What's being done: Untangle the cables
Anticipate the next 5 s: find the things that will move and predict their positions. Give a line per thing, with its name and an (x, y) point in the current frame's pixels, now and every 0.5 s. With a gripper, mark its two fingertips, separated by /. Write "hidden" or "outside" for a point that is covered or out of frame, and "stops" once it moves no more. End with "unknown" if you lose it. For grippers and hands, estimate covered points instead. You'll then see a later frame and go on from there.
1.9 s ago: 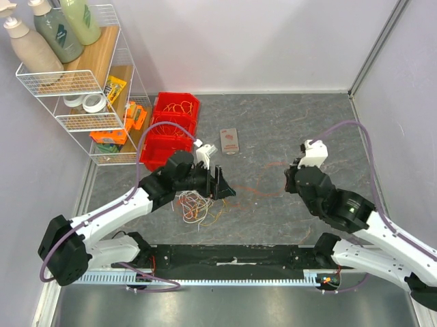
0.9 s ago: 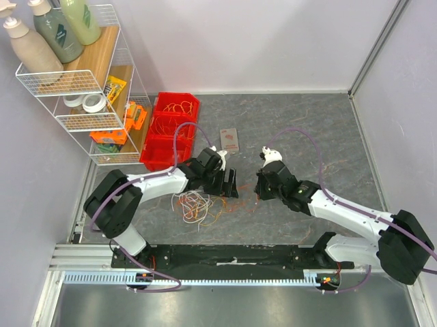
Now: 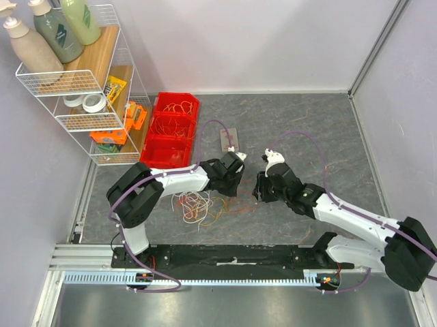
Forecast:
orange cable: (241, 202) (216, 155) (193, 128) (182, 104) (176, 101) (172, 115) (172, 126) (176, 128) hidden (176, 128) (176, 128)
robot's left gripper: (235, 194)/(235, 194) (222, 151)/(222, 151) (184, 109)/(184, 109) (183, 76)/(183, 76) (173, 75)/(173, 75) (172, 92)/(172, 92) (168, 119)/(168, 119) (164, 122)/(169, 120) (172, 125)/(182, 120) (195, 169)/(205, 168) (204, 204)/(208, 204)
robot's right gripper: (254, 192)/(260, 191) (266, 180)/(279, 178) (269, 182)/(283, 180) (270, 182)/(283, 180) (270, 182)/(284, 180) (270, 182)/(284, 180) (270, 182)/(283, 180) (269, 182)/(282, 180) (261, 186)/(276, 184) (230, 208)/(243, 203) (217, 215)/(226, 212)

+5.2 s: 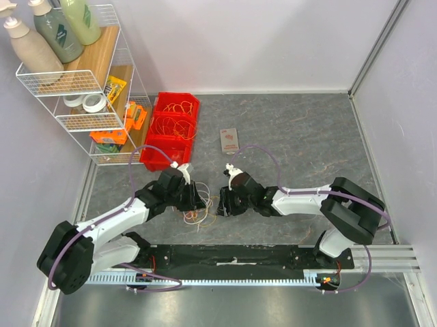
yellow cable: (209, 211) (217, 201) (269, 170) (295, 161) (256, 173) (243, 173) (241, 172) (240, 172) (222, 133) (198, 101) (187, 99)
robot's left gripper: (202, 206)/(204, 206) (196, 206)/(196, 206) (195, 207)/(195, 207) (194, 196)/(202, 196) (236, 179)/(243, 190) (250, 186)/(253, 191) (233, 174)/(242, 188) (249, 184)/(249, 184) (218, 123)/(218, 123) (200, 84)/(200, 84) (188, 83)/(188, 83)
robot's right gripper: (217, 213)/(225, 210) (231, 195)/(231, 195) (285, 159)/(285, 159) (308, 154)/(308, 154) (262, 171)/(262, 171) (251, 178)/(251, 178) (251, 178)/(251, 178) (252, 178)/(252, 178) (259, 174)/(282, 167) (261, 173)/(285, 167) (257, 173)/(281, 166)

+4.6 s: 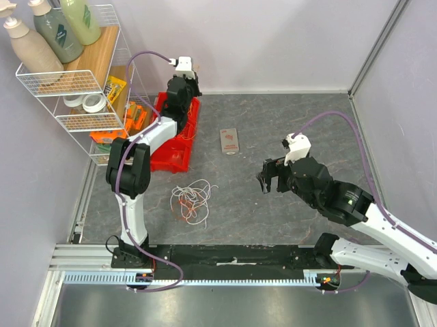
yellow cable: (190, 92) (185, 102) (182, 107) hidden hidden hidden (179, 108) stops
robot's left gripper: (197, 77)/(197, 77) (185, 86)/(187, 86) (179, 108)/(189, 103) (185, 135)/(193, 131) (200, 98)/(213, 94) (172, 102)/(185, 95) (179, 99)/(184, 97) (179, 105)/(179, 105) (173, 93)/(173, 93) (177, 95)/(177, 95) (174, 106)/(180, 104)
robot's right gripper: (259, 174)/(282, 167) (256, 173)/(279, 166) (242, 179)/(263, 171) (219, 192)/(237, 185) (228, 185)/(246, 178) (236, 181)/(255, 176) stops

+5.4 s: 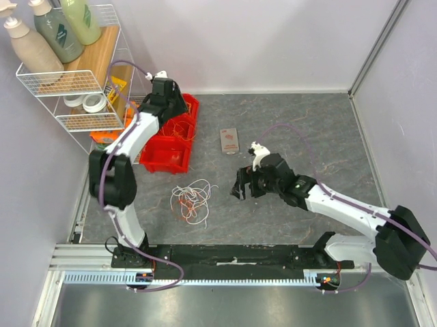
white cable: (190, 198) (190, 198) (190, 198) (189, 198) (181, 185) (155, 162) (189, 117) (168, 132) (171, 145) (166, 155) (163, 155)
white cable: (197, 204) (197, 204) (197, 204) (197, 204) (208, 203) (225, 200) (229, 200) stops
white cable: (195, 195) (195, 195) (195, 195) (195, 195) (203, 196) (216, 196) stops
orange cable: (185, 208) (185, 208) (185, 208) (185, 208) (194, 206) (209, 205) (212, 204) stops
robot's left gripper: (177, 111)/(186, 107) (191, 166)/(203, 165) (190, 188)/(198, 187) (192, 190)/(193, 190) (182, 149)/(182, 149) (151, 110)/(151, 110) (170, 90)/(170, 90) (170, 87)/(170, 87) (157, 110)/(157, 110) (162, 143)/(166, 142) (192, 147)/(202, 147)
robot's right gripper: (231, 193)/(248, 187) (210, 206)/(221, 203) (207, 196)/(207, 196) (214, 199)/(214, 199) (244, 191)/(244, 191) (269, 191)/(269, 191) (272, 192)/(272, 192) (272, 192)/(272, 192) (272, 192)/(272, 192) (271, 193)/(271, 193) (261, 195)/(261, 195)

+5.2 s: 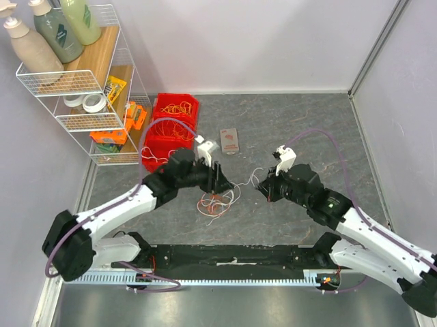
white cable: (229, 196) (252, 159) (281, 125) (324, 99) (334, 106) (270, 160) (280, 180) (272, 200) (272, 203) (271, 202) (262, 190)
orange cable: (212, 204) (211, 211) (211, 214) (214, 213) (219, 213) stops
robot's left gripper: (226, 181)/(232, 185) (221, 200)/(225, 201) (211, 197)/(215, 198) (205, 203)/(209, 204) (203, 195)/(212, 196) (203, 167)/(216, 172) (236, 174)/(245, 177) (250, 187)/(258, 191) (252, 198)/(264, 207) (256, 187)/(268, 201) (266, 196)/(266, 196)
robot's right gripper: (256, 186)/(256, 186) (285, 129)/(285, 129) (306, 99)/(306, 99) (383, 46)/(383, 46) (323, 81)/(323, 81) (283, 152)/(283, 152) (281, 167)/(281, 167) (278, 197)/(278, 197) (279, 218)/(279, 218) stops

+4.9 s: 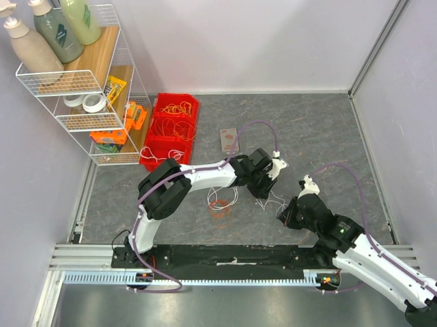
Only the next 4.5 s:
white cable: (271, 202) (232, 153) (185, 138) (171, 144) (167, 147) stops
white cable: (223, 193) (223, 193) (223, 193) (223, 193) (223, 193) (223, 193) (223, 193) (223, 192) (202, 157) (200, 144)
orange cable: (221, 213) (221, 213) (221, 213) (221, 213) (221, 213) (221, 213) (221, 213) (228, 217) (263, 204) (272, 203)
robot's left gripper: (265, 196)/(267, 198) (230, 152)/(230, 152) (172, 131)/(172, 131) (158, 146)/(158, 146) (148, 154)/(160, 148) (210, 189)/(219, 190) (210, 186)/(223, 187) (212, 180)/(212, 180) (191, 132)/(191, 132) (179, 105)/(179, 105)
robot's right gripper: (278, 217)/(278, 217) (268, 212)/(284, 212) (266, 209)/(282, 208) (266, 208)/(281, 208) (261, 210)/(277, 209) (245, 210)/(257, 208) (224, 209)/(234, 207) (242, 217)/(242, 217) (277, 195)/(277, 195) (276, 201)/(276, 201)

